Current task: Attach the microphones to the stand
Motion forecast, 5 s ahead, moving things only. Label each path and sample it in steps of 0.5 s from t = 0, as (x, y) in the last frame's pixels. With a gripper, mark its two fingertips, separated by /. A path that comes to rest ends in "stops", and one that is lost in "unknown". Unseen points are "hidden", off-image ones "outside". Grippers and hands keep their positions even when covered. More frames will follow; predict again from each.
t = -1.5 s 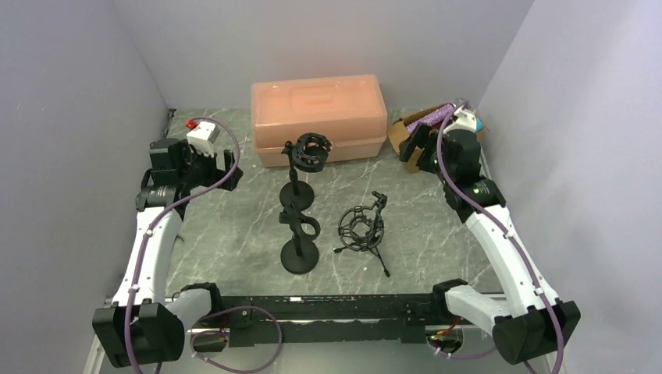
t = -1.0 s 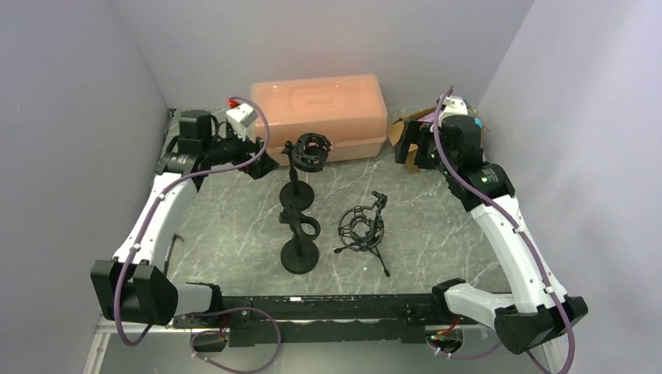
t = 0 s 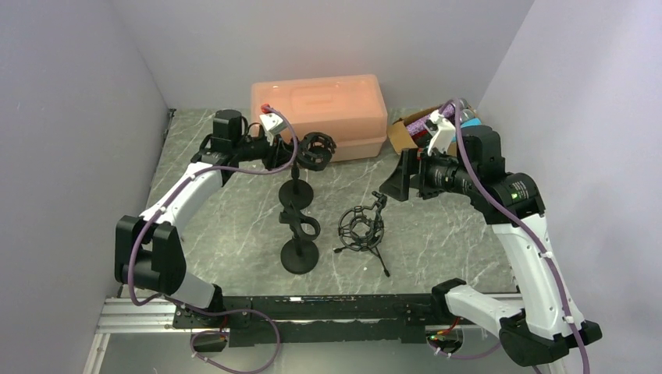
round-base stand with shock mount: (306, 169) (283, 163) (260, 157) (245, 158) (245, 161) (239, 161) (241, 161) (243, 161) stops
tripod stand with shock mount: (362, 229) (358, 227) (354, 223) (349, 206) (342, 175) (352, 169) (349, 165) stops
robot's left gripper: (296, 154)/(298, 157) (290, 154)/(291, 156) (249, 142)/(251, 143) (232, 145)/(234, 146) (230, 147)/(232, 148) (224, 147)/(226, 148) (212, 141)/(235, 153) (213, 142)/(235, 155) (215, 139)/(235, 155) (228, 134)/(244, 149) (233, 140)/(239, 145)
robot's right gripper: (381, 188)/(406, 183) (365, 200)/(382, 196) (369, 183)/(370, 183) (355, 158)/(357, 158) (357, 136)/(359, 136) (364, 126)/(365, 125) (360, 119)/(361, 119) (355, 119)/(380, 114) (316, 155)/(346, 135) (282, 217)/(303, 191) (290, 215)/(301, 201)

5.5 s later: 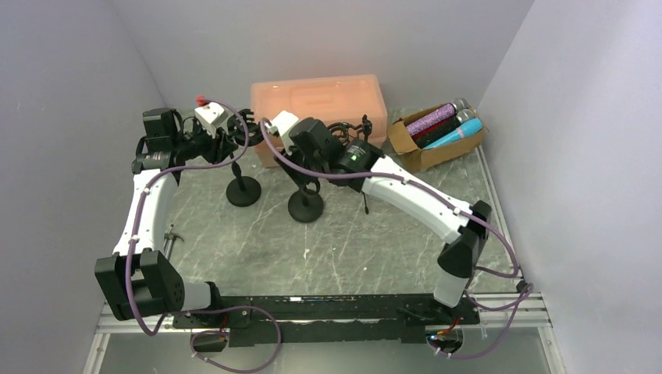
round-base stand with clip: (305, 187) (304, 162) stops
cardboard box: (437, 138) (437, 138) (437, 138) (437, 138) (437, 138) (437, 138) (438, 142) (428, 198) (397, 236) (315, 244) (290, 246)
blue microphone: (454, 134) (454, 134) (454, 134) (454, 134) (454, 134) (454, 134) (456, 137) (446, 197) (405, 239) (332, 242) (311, 244)
black glitter microphone: (445, 127) (445, 127) (445, 127) (445, 127) (445, 127) (445, 127) (446, 131) (439, 187) (402, 225) (320, 235) (295, 239)
purple glitter microphone: (437, 117) (437, 117) (437, 117) (437, 117) (437, 117) (437, 117) (439, 118) (431, 175) (392, 211) (305, 224) (279, 228)
red glitter microphone: (439, 124) (439, 124) (439, 124) (439, 124) (439, 124) hidden hidden hidden hidden (288, 235) (287, 235)
robot's left gripper: (229, 138)/(237, 145) (223, 135)/(230, 142) (214, 125)/(236, 144) (204, 102)/(229, 122) (204, 101)/(229, 120) (213, 116)/(237, 133) (216, 123)/(239, 139) (217, 127)/(240, 145) (218, 132)/(240, 150) (215, 141)/(239, 161) (233, 174)/(252, 193)
robot's right gripper: (293, 175)/(306, 162) (293, 150)/(306, 139) (280, 139)/(305, 120) (323, 99)/(354, 87) (410, 120)/(427, 122) (405, 133)/(416, 134) (409, 142)/(409, 142) (394, 193)/(395, 193) (351, 239)/(352, 239) (266, 272)/(267, 271) (310, 252)/(318, 243)

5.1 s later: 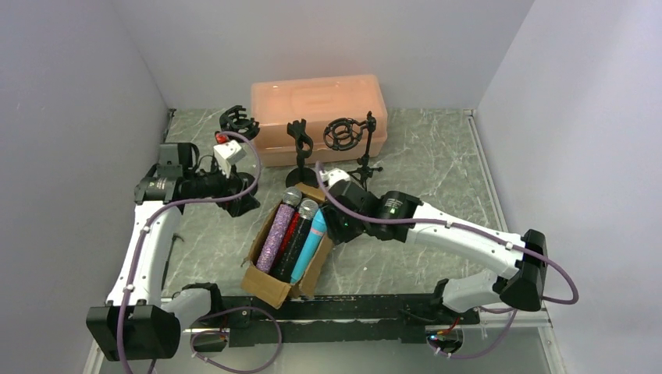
cardboard box: (290, 246) (288, 245) (284, 245) (278, 244) (272, 243) (258, 239) (255, 237) (254, 235) stops
blue microphone: (310, 245) (305, 242) (300, 241) (295, 241) (289, 240) (279, 236) (278, 233) (275, 227) stops
black glitter microphone: (295, 240) (291, 237) (286, 236) (279, 236) (273, 235) (263, 231) (263, 229) (260, 226) (259, 226) stops
purple glitter microphone: (278, 228) (276, 228) (270, 229) (263, 230) (256, 229) (244, 222) (243, 221) (239, 221) stops
red glitter microphone: (287, 236) (283, 234) (277, 234) (270, 235) (263, 235) (253, 230) (252, 227) (250, 226) stops
robot's left gripper: (243, 185)/(260, 203) (256, 208)/(269, 224) (261, 218)/(264, 222) (255, 216)/(262, 223) (254, 218)/(254, 218) (235, 217)/(235, 217) (233, 216)/(233, 216) stops
robot's right gripper: (328, 236)/(337, 231) (321, 233)/(329, 231) (312, 221)/(318, 220) (314, 219)/(323, 216) (305, 211)/(318, 208) (278, 201)/(293, 198) (266, 206)/(281, 202) (282, 203)/(300, 198) (270, 207)/(287, 203) (266, 210)/(281, 205) (262, 201)/(278, 195)

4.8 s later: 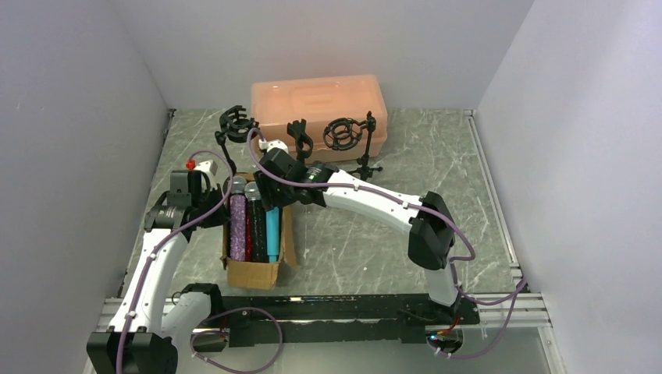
blue microphone: (272, 224) (270, 222) (268, 220) (300, 210) (310, 239) (305, 241) (298, 242) stops
black glitter microphone: (258, 222) (256, 221) (253, 219) (260, 220) (261, 220) (261, 220) (261, 220) (261, 220) (261, 220) (295, 219) (315, 240)
robot's right gripper: (264, 204)/(281, 198) (262, 207)/(277, 201) (260, 206)/(272, 202) (296, 191)/(307, 188) (303, 223)/(314, 220) (293, 220)/(312, 217) (269, 188)/(285, 186) (251, 215)/(267, 210) (250, 215)/(262, 210) (290, 193)/(301, 188) (306, 229)/(317, 225)

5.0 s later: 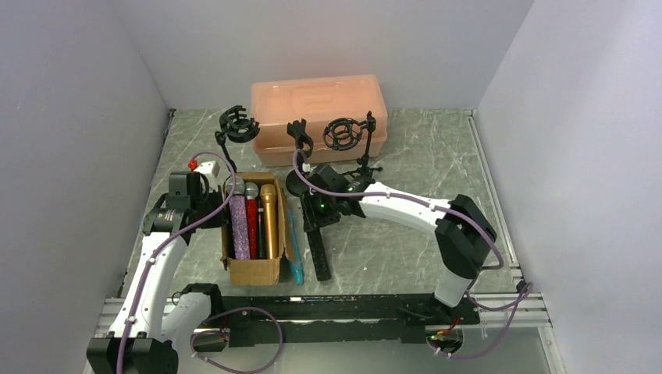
purple glitter microphone: (239, 218) (239, 218) (239, 218) (239, 218) (238, 219) (250, 219) (293, 219) (300, 220) (301, 219) (324, 234) (330, 244)
robot's right gripper: (306, 228)/(317, 225) (296, 224)/(310, 221) (269, 199)/(286, 196) (237, 218)/(254, 213) (231, 216)/(242, 213) (247, 208)/(257, 204) (299, 209)/(310, 206) (304, 211)/(314, 208) (305, 213)/(313, 209) (333, 229)/(342, 225) (326, 234)/(334, 231)

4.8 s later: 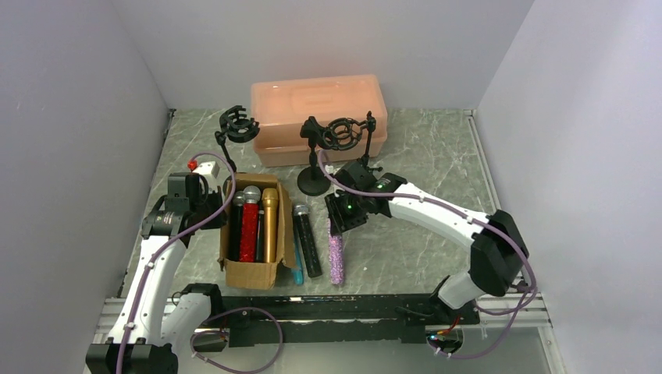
purple glitter microphone: (335, 247) (323, 241) stops
red glitter microphone: (249, 224) (249, 224) (249, 224) (249, 224) (249, 224) (250, 224) (287, 205) (325, 222) (340, 239) (334, 238) (334, 238)
robot's right gripper: (333, 233)/(342, 230) (319, 229)/(326, 227) (298, 206)/(314, 204) (247, 216)/(264, 210) (238, 220)/(255, 214) (240, 221)/(249, 218) (259, 189)/(269, 185) (335, 230)/(345, 227) (332, 225)/(342, 224) (322, 221)/(338, 221) (260, 200)/(276, 196)

